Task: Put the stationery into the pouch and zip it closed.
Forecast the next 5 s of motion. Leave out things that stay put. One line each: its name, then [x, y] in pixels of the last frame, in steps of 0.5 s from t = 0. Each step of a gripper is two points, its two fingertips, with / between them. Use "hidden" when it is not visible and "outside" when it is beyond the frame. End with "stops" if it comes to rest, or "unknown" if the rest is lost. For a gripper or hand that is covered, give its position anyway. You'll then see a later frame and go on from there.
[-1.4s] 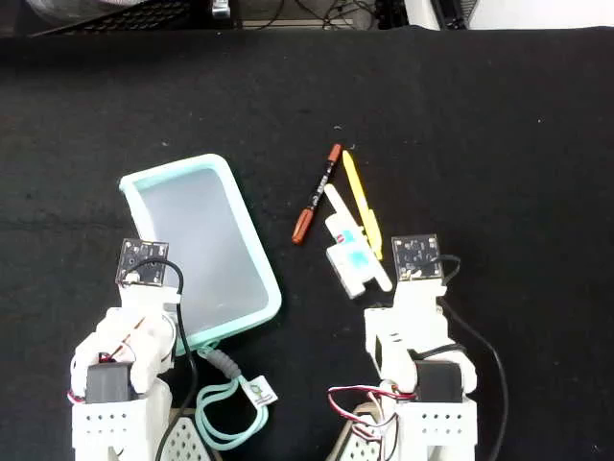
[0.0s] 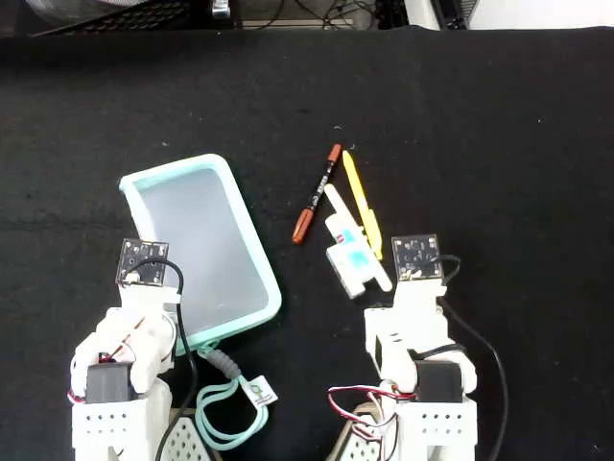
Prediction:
left gripper: [146, 291]/[156, 293] [146, 291]/[156, 293] [146, 291]/[156, 293] [146, 291]/[156, 293] [124, 294]/[135, 294] [74, 309]/[84, 304] [70, 311]/[81, 306] stops
right gripper: [398, 286]/[409, 285] [398, 286]/[409, 285] [398, 286]/[409, 285] [378, 288]/[389, 286] [321, 307]/[330, 301] [252, 327]/[261, 317] [249, 329]/[264, 298] [238, 322]/[267, 277] [230, 336]/[259, 297] [221, 349]/[252, 318] [213, 363]/[245, 339]

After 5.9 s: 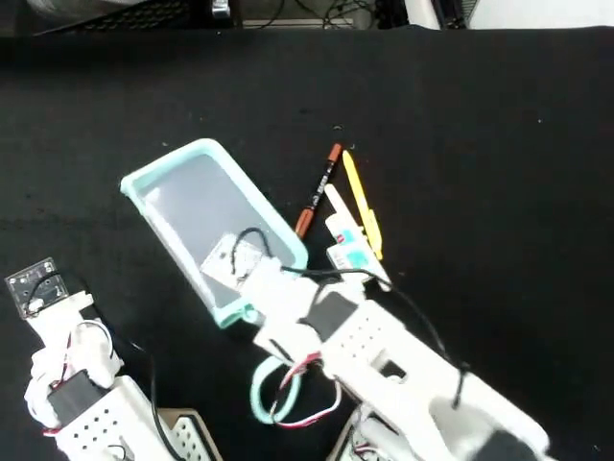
translucent mint zipper pouch: [214, 231] [218, 229] [218, 229] [216, 226] [204, 201] [210, 197] [212, 194] [208, 191] [202, 186] [203, 171] [227, 176]
left gripper: [69, 311]/[80, 306] [69, 311]/[80, 306] [69, 311]/[80, 306] [68, 310]/[79, 305] [119, 256]/[129, 254] [157, 252]/[188, 251] [184, 254]/[227, 253] [184, 257]/[227, 257] [173, 253]/[215, 252] [171, 241]/[178, 241] [148, 236]/[154, 235]
right gripper: [266, 327]/[274, 320] [281, 315]/[290, 307] [278, 318]/[287, 310] [272, 310]/[281, 303] [242, 250]/[250, 242] [240, 248]/[249, 240] [239, 246]/[248, 239] [239, 246]/[248, 238] [239, 246]/[248, 238] [244, 245]/[252, 237] [256, 237]/[265, 229]

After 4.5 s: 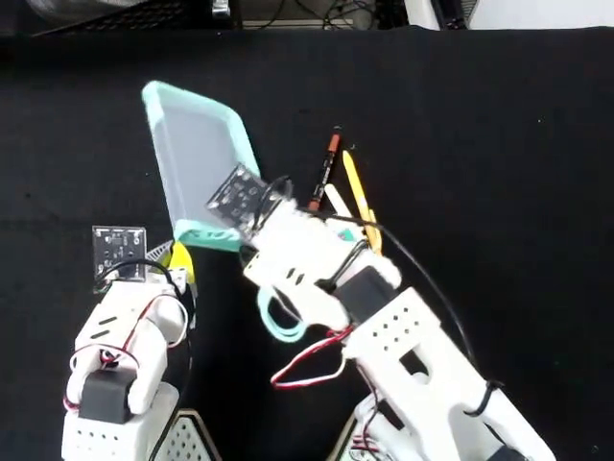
translucent mint zipper pouch: [203, 171] [227, 176] [225, 179] [220, 187] [216, 185] [205, 190] [195, 204] [210, 223] [225, 243] [217, 240] [207, 239]
left gripper: [171, 241]/[178, 241] [148, 236]/[154, 235] [163, 245]/[196, 240] [161, 241]/[204, 237] [157, 234]/[200, 232] [140, 229]/[168, 228] [123, 227]/[132, 226] [143, 229]/[151, 227] [163, 230]/[171, 227] [150, 229]/[157, 227] [135, 229]/[142, 227]
right gripper: [244, 245]/[252, 237] [256, 237]/[265, 229] [237, 238]/[245, 231] [231, 239]/[240, 231] [231, 239]/[240, 231] [251, 235]/[260, 227] [282, 229]/[290, 221] [298, 231]/[307, 224] [315, 234]/[324, 226] [314, 231]/[323, 223] [320, 229]/[336, 216]

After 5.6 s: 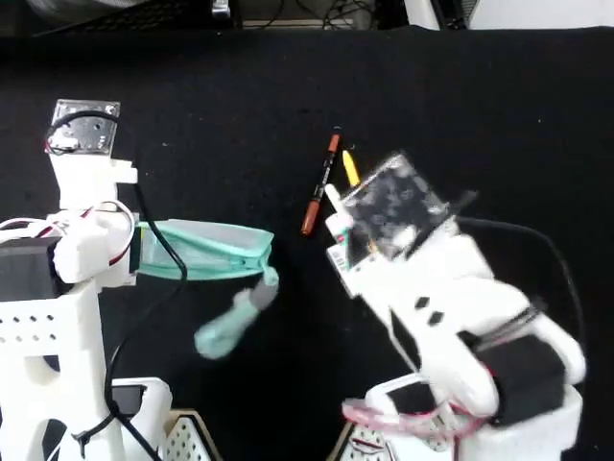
white eraser: [345, 272] [346, 272] [349, 275] [351, 281] [356, 292] [361, 300] [365, 304] [372, 310] stops
right gripper: [349, 230]/[386, 203] [356, 236]/[400, 225] [347, 265]/[388, 248] [346, 286]/[384, 267] [356, 298]/[393, 279] [359, 305]/[397, 286] [352, 308]/[390, 289] [358, 311]/[393, 292] [358, 311]/[389, 294] [358, 311]/[384, 297] [360, 310]/[381, 299]

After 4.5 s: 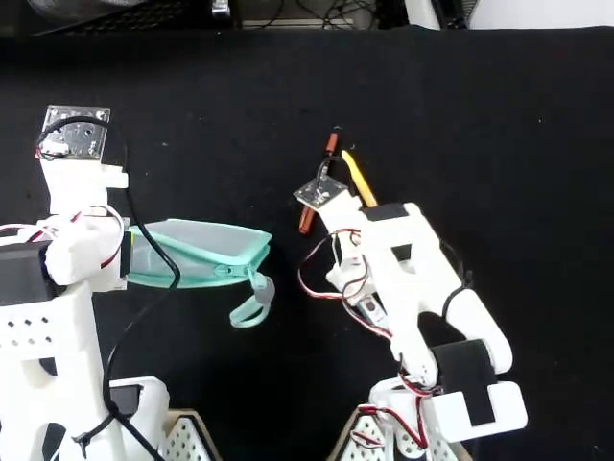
white eraser: [370, 308] [371, 308] [378, 296] [323, 245] [265, 247] [207, 249] [162, 254] [154, 257] stops
right gripper: [358, 311]/[384, 297] [360, 310]/[381, 299] [366, 294]/[388, 282] [295, 236]/[322, 214] [243, 246]/[265, 222] [191, 255]/[208, 230] [169, 261]/[186, 222] [256, 210]/[293, 162] [327, 206]/[376, 177] [329, 173]/[377, 163] [320, 160]/[358, 156]

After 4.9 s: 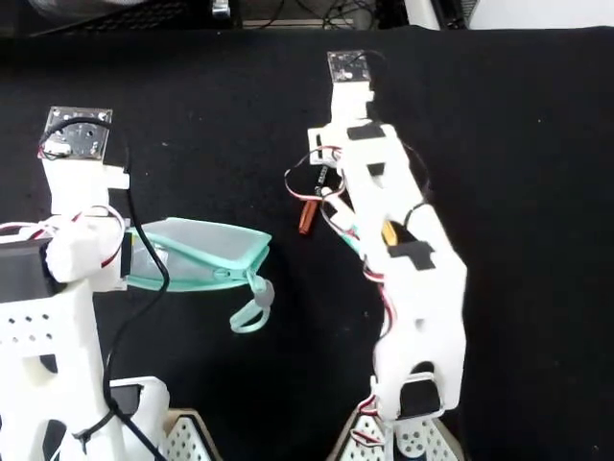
black marker with brown caps: [319, 183] [320, 184] [339, 187] [424, 191] hidden [555, 291] [542, 290] [520, 287] hidden [487, 264] hidden
right gripper: [319, 160]/[364, 156] [323, 160]/[336, 158] [332, 159]/[343, 158] [419, 160]/[430, 161] [477, 185]/[489, 188] [525, 234]/[536, 239] [535, 253]/[546, 258] [515, 250]/[527, 254] [488, 262]/[500, 266] [483, 262]/[494, 266] [482, 261]/[494, 266]

